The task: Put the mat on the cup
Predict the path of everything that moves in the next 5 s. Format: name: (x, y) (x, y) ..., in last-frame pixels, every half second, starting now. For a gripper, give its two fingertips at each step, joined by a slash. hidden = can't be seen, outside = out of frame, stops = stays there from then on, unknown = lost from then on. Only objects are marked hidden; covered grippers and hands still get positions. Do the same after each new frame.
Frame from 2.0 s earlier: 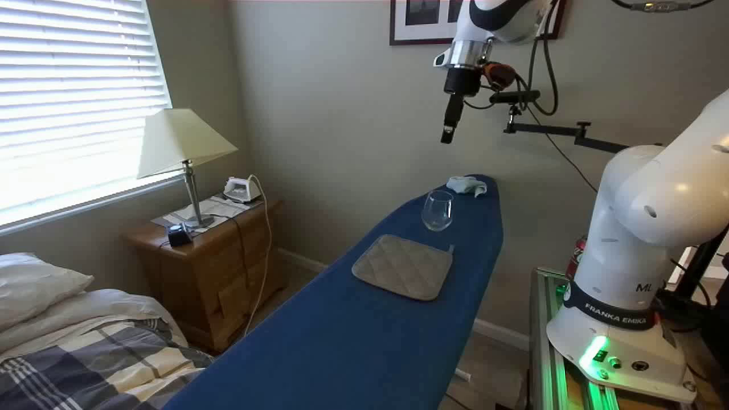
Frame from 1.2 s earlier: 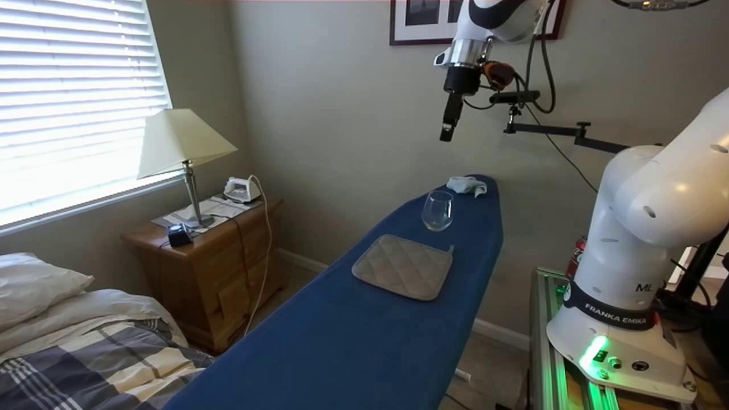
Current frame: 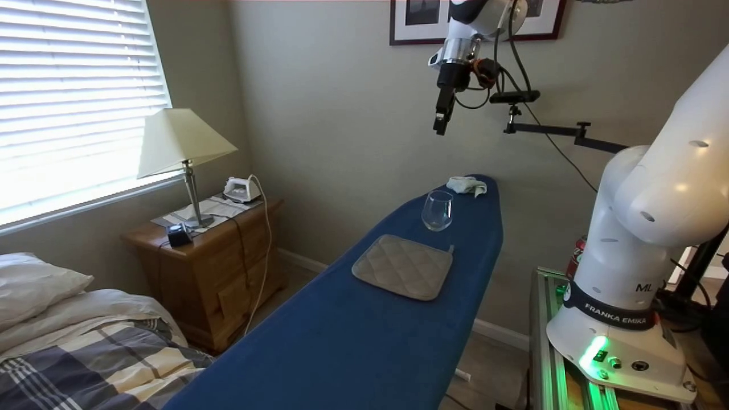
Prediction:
grey quilted mat: (403, 266) (403, 266) (403, 266) (403, 266) (403, 266) (403, 266) (403, 266) (403, 266) (403, 266) (402, 262) (401, 251)
gripper: (441, 135)/(438, 131) (425, 141)/(419, 140) (398, 177)/(388, 183) (397, 184)/(386, 190) (403, 205)/(399, 212) (400, 219)/(395, 228) (394, 226)/(389, 237) (387, 234)/(384, 246) (385, 238)/(383, 246) (385, 244)/(384, 245) (385, 224)/(384, 224)

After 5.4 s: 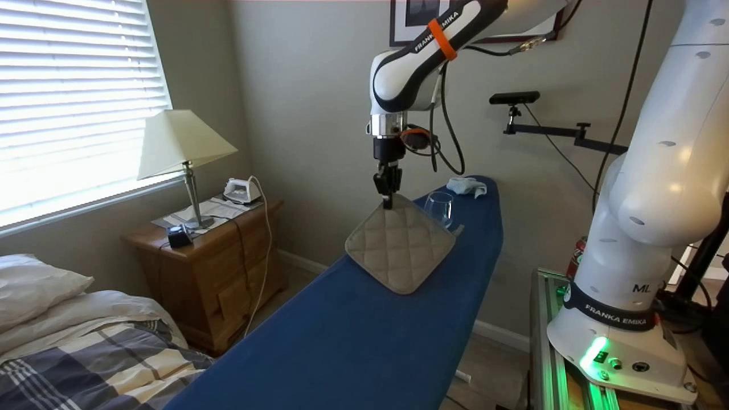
grey quilted mat: (401, 243) (412, 241) (423, 231) (433, 219) (443, 207) (451, 199) (454, 196) (454, 195) (451, 191) stops
gripper: (390, 206)/(388, 207) (406, 200)/(405, 201) (412, 197)/(410, 198) (430, 184)/(429, 185) (441, 170)/(439, 171) (451, 164)/(449, 164) (460, 163)/(458, 163) (460, 163)/(458, 163) (456, 156)/(454, 157) (458, 154)/(456, 154) (463, 159)/(460, 159)

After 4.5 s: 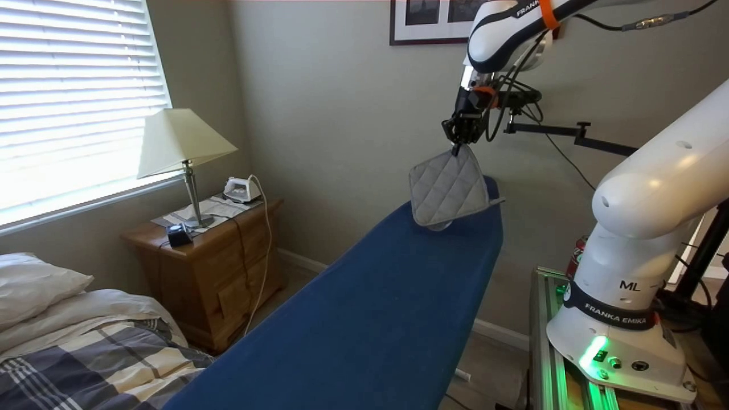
grey quilted mat: (449, 187) (450, 188) (448, 192) (446, 194) (443, 195) stops
gripper: (458, 154)/(455, 154) (463, 158)/(460, 158) (464, 169)/(462, 169) (467, 178)/(465, 178) (465, 179)/(463, 179) (460, 181)/(458, 181) (464, 182)/(454, 182) (471, 180)/(449, 180) (478, 179)/(452, 179) (479, 161)/(453, 162) (467, 142)/(441, 143)

